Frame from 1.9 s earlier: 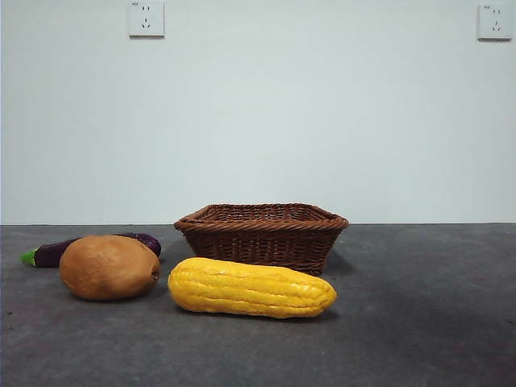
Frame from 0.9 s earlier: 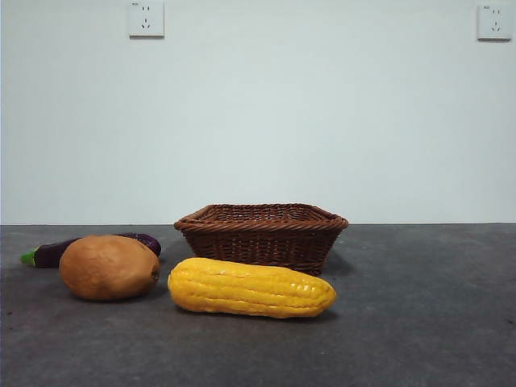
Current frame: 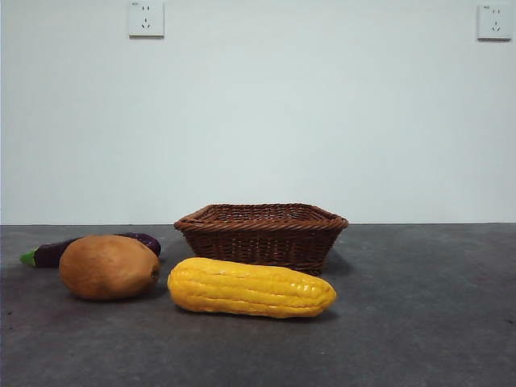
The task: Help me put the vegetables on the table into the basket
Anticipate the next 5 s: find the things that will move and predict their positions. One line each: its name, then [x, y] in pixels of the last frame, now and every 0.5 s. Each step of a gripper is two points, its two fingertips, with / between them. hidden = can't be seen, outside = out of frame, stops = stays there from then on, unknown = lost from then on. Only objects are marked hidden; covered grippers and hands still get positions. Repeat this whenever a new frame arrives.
brown wicker basket: [261, 239] [261, 239] [261, 239] [268, 239] [290, 200] [349, 66] [359, 22] [326, 2] [327, 2] [358, 20] [396, 70]
yellow corn cob: [251, 288] [251, 288] [251, 288] [251, 288] [251, 288] [251, 288] [251, 288] [251, 288] [252, 282] [250, 204] hidden
left gripper: outside outside outside outside outside [96, 64]/[89, 12] [196, 153]/[198, 116] [248, 263]/[250, 236] [246, 315]/[246, 275] [257, 223]/[253, 206] outside
right gripper: outside [347, 52]/[406, 91] [320, 138]/[377, 166] [305, 208]/[340, 221] [321, 177]/[328, 179] [350, 53]/[356, 56] outside outside outside outside outside

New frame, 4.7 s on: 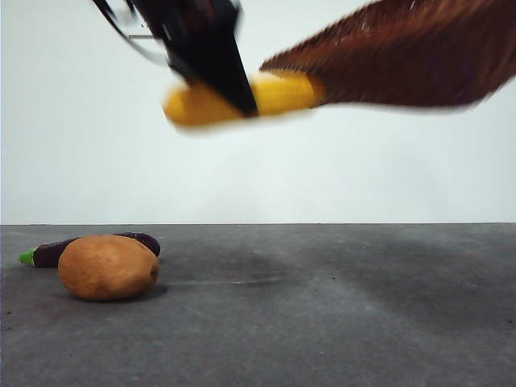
brown wicker basket: [403, 50] [390, 88] [373, 98] [359, 109] [349, 138] [373, 149] [376, 144] [380, 138] [381, 135] [390, 144] [396, 191]
yellow corn cob: [243, 98] hidden [313, 24] [327, 85] hidden [358, 157] [375, 146] [384, 141] [389, 138] [398, 144] [393, 188]
brown potato: [109, 268] [109, 268] [109, 268] [109, 268] [109, 268] [109, 268] [109, 268] [108, 268] [105, 268] [106, 249] [123, 71]
left gripper: [252, 115]/[248, 100] outside [337, 31]/[310, 36] [356, 97]/[313, 105] [355, 98]/[288, 122] [98, 55]/[120, 35] [109, 190]/[115, 184] [116, 240]/[118, 229] [120, 269]/[119, 253] [126, 248]/[123, 234] outside
right gripper: outside [411, 65]/[419, 66] [396, 62]/[404, 64] [381, 67]/[389, 69] [377, 90]/[385, 92] [389, 106]/[397, 106] [397, 99]/[406, 99] [404, 94]/[412, 94] [407, 91]/[415, 91] [414, 99]/[422, 99] [417, 141]/[425, 141]

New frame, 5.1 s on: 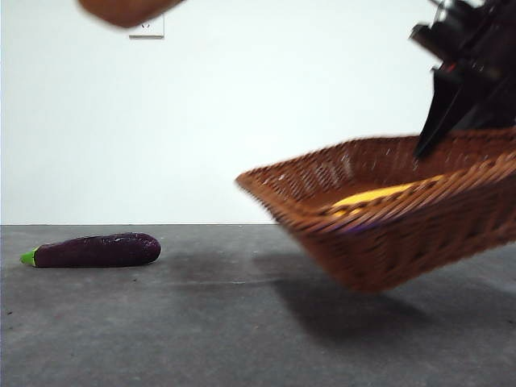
brown wicker basket: [397, 208] [306, 195] [312, 205] [323, 194] [350, 100] [345, 77] [346, 79] [352, 119] [331, 185] [283, 171] [281, 172]
brown potato: [129, 3] [270, 129] [276, 177] [277, 179] hidden [315, 55] [315, 57] [317, 94] [307, 156] hidden hidden
purple eggplant: [92, 251] [92, 251] [92, 251] [92, 251] [92, 251] [91, 251] [82, 244] [61, 223] hidden [192, 64] hidden
left gripper: outside [307, 112]/[266, 124] [287, 126]/[243, 138] [206, 41]/[164, 68] [117, 148]/[92, 142] [123, 243]/[112, 240] [116, 249]/[109, 241] [95, 226]/[89, 218] outside [215, 88]/[228, 85] [219, 107]/[237, 106]
right gripper: [417, 156]/[425, 156] [335, 146]/[343, 148] [334, 155]/[343, 156] [342, 145]/[350, 145] [370, 66]/[379, 68] [360, 42]/[369, 43] [361, 42]/[370, 43] [366, 72]/[375, 73] [351, 130]/[360, 131] [324, 121]/[333, 122] [318, 120]/[328, 122]

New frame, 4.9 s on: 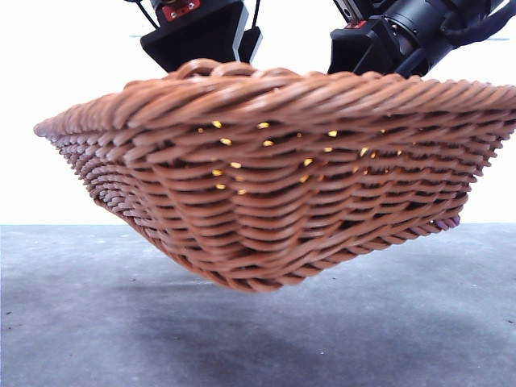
brown wicker basket: [281, 168] [287, 199] [285, 143] [424, 151] [421, 251] [425, 256] stops
brown potato: hidden [231, 159] [236, 116] [389, 140] [395, 235] stops
left gripper: [222, 121]/[246, 121] [198, 11]/[177, 6] outside outside outside outside outside outside outside outside outside
right gripper: [320, 118]/[330, 119] [305, 137]/[315, 137] [319, 102]/[328, 103] [457, 118]/[465, 119] [454, 222]/[462, 223] [454, 218]/[470, 224] [451, 194]/[481, 210] outside outside outside outside

